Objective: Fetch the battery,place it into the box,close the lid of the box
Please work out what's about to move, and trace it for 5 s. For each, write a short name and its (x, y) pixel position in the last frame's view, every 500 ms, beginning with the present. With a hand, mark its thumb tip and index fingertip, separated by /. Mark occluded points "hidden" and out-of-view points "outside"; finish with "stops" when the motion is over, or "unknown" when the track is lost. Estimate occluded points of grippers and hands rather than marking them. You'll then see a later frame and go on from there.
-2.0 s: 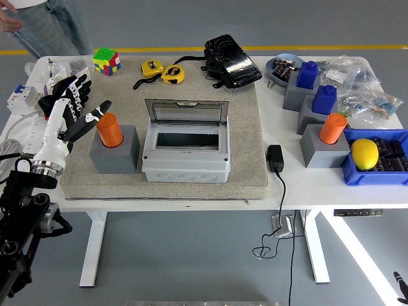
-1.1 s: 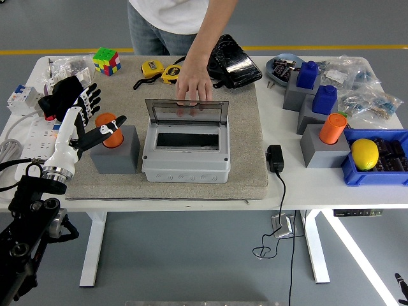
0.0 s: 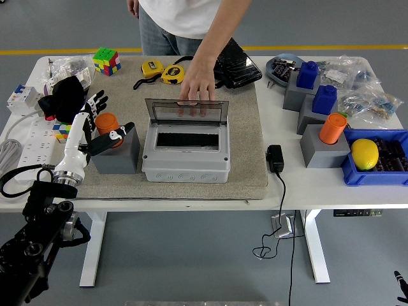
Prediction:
left robot hand: (133, 124)/(97, 96) (134, 126)/(110, 99) (136, 128)/(115, 103) (137, 130)/(116, 104) (137, 132)/(117, 105) (136, 134)/(115, 104) (138, 131)/(116, 102) (140, 131)/(121, 106) (135, 126)/(120, 108) (127, 120)/(119, 107) (124, 118)/(119, 108)

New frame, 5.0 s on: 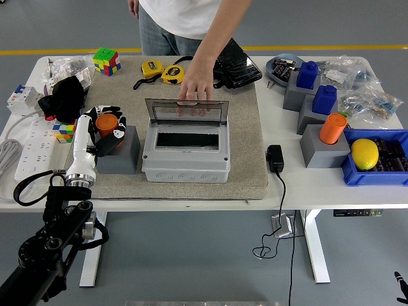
orange cylindrical battery: (110, 131) (109, 136) (110, 136) (107, 135) (103, 131) (99, 123) (100, 114) (117, 120) (154, 143) (179, 142) (189, 133)
left robot hand: (124, 118)/(119, 108) (126, 120)/(121, 113) (127, 121)/(123, 120) (126, 116)/(122, 118) (124, 110)/(120, 112) (121, 104)/(118, 105) (127, 105)/(122, 104) (145, 123)/(142, 119) (179, 148)/(178, 144) (203, 147)/(202, 142) (215, 136)/(213, 133)
right robot hand: (396, 273)/(398, 299) (397, 274)/(398, 300) (397, 274)/(398, 301) (396, 274)/(398, 300) (396, 273)/(398, 299) (398, 273)/(400, 299) (400, 272)/(402, 299) (403, 272)/(404, 298) (404, 270)/(406, 296) stops
human hand on the left: (138, 17)/(136, 17) (134, 17)/(131, 16) (124, 18)/(124, 21) stops

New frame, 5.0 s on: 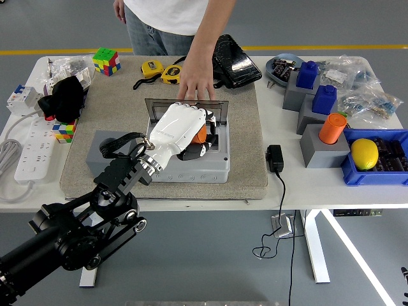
orange cylindrical battery: (189, 133) (209, 141) (207, 137) (209, 142) (208, 145) (208, 147) hidden (180, 144) stops
left robot hand: (215, 136)/(213, 133) (233, 147)/(233, 142) (231, 143)/(231, 138) (233, 148)/(233, 143) (232, 152)/(230, 149) (233, 155)/(231, 150) (234, 154)/(236, 142) (248, 142)/(233, 91) (241, 128)/(221, 75) (224, 122)/(204, 76) (216, 128)/(197, 86)

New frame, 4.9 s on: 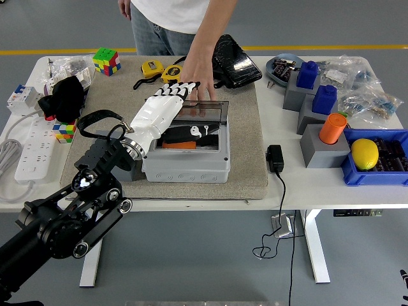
tinted transparent box lid: (187, 112) (187, 114) (187, 118) (186, 132) (186, 136) stops
left robot hand: (218, 127)/(199, 84) (207, 134)/(189, 97) (198, 143)/(180, 107) (200, 162)/(185, 131) (192, 136)/(178, 105) (122, 74)/(127, 56) (37, 48)/(63, 40) (6, 52)/(34, 46) (28, 64)/(26, 59) (34, 70)/(7, 50) (34, 70)/(20, 56)
human hand on the left: (128, 16)/(129, 19) (135, 13)/(134, 15) (134, 14)/(133, 16) (132, 14)/(132, 16) (109, 4)/(108, 5) outside outside outside outside outside outside
human hand on the right: (180, 98)/(179, 115) (181, 98)/(179, 115) (180, 98)/(179, 114) (179, 98)/(179, 115) (170, 83)/(175, 97) (47, 37)/(45, 42) outside outside outside outside outside

